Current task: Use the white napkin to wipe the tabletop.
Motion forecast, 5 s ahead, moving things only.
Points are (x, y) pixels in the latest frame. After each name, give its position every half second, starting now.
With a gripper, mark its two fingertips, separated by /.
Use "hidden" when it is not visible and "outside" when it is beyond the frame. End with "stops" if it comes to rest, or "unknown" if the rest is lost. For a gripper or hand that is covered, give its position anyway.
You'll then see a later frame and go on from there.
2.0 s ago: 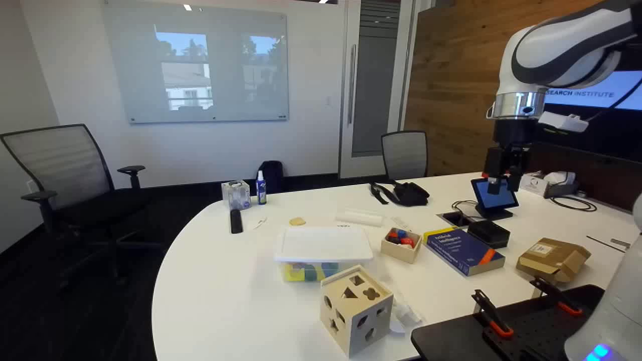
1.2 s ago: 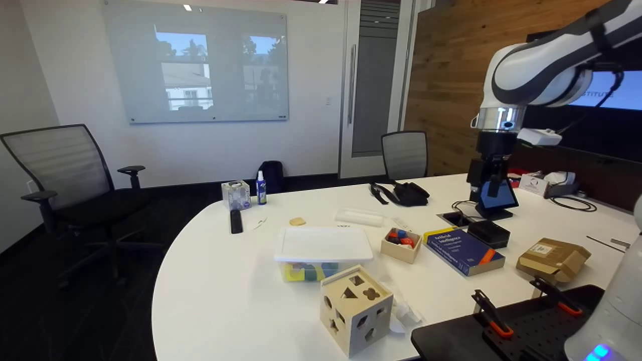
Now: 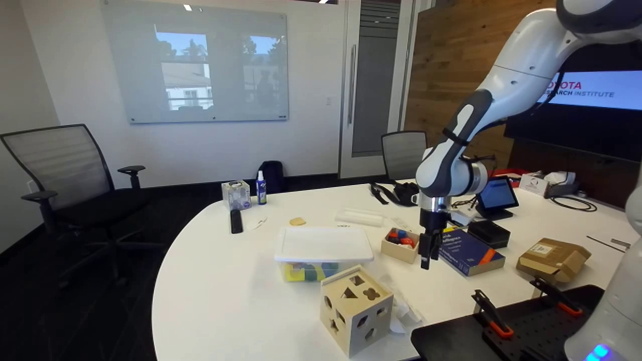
white napkin: (398, 309) (398, 309) (398, 309) (397, 310) (399, 301) (408, 281) (421, 268) (430, 270) (427, 277) (408, 281) (412, 282)
gripper: (433, 259)/(425, 268) (407, 275)/(401, 284) (394, 294)/(393, 306) (388, 306)/(388, 311) (391, 303)/(391, 303) (408, 274)/(407, 274) (423, 265)/(422, 265) (437, 266)/(437, 267) (428, 277)/(428, 277) (402, 283)/(402, 283) (405, 277)/(405, 277)

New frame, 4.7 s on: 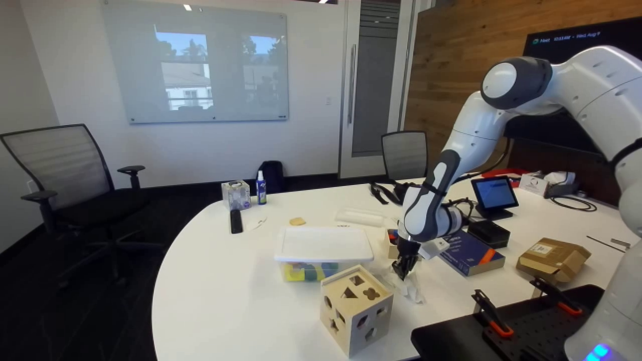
white napkin: (402, 283) (416, 282) (430, 282) (429, 284) (424, 286) (422, 288) (441, 291) (436, 300) (427, 302) (436, 293) (450, 289)
gripper: (401, 282)/(401, 282) (412, 274)/(412, 275) (436, 278)/(435, 278) (426, 294)/(426, 294) (410, 295)/(410, 295) (425, 283)/(425, 283) (451, 286)/(450, 286) (444, 298)/(443, 298) (423, 304)/(423, 304) (428, 295)/(428, 295) (460, 285)/(459, 285)

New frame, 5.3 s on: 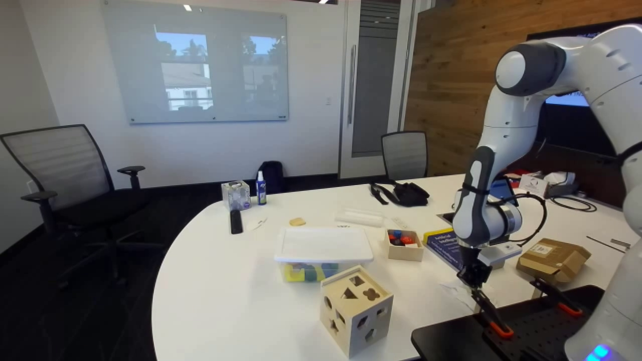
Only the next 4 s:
white napkin: (465, 296) (448, 305) (433, 298) (418, 289) (423, 286) (429, 283) (408, 283) (397, 286) (386, 296)
gripper: (476, 295)/(475, 295) (459, 308)/(459, 308) (434, 307)/(433, 307) (419, 288)/(419, 289) (432, 273)/(432, 273) (437, 279)/(437, 279) (413, 280)/(413, 280) (395, 282)/(394, 282) (382, 290)/(377, 293)

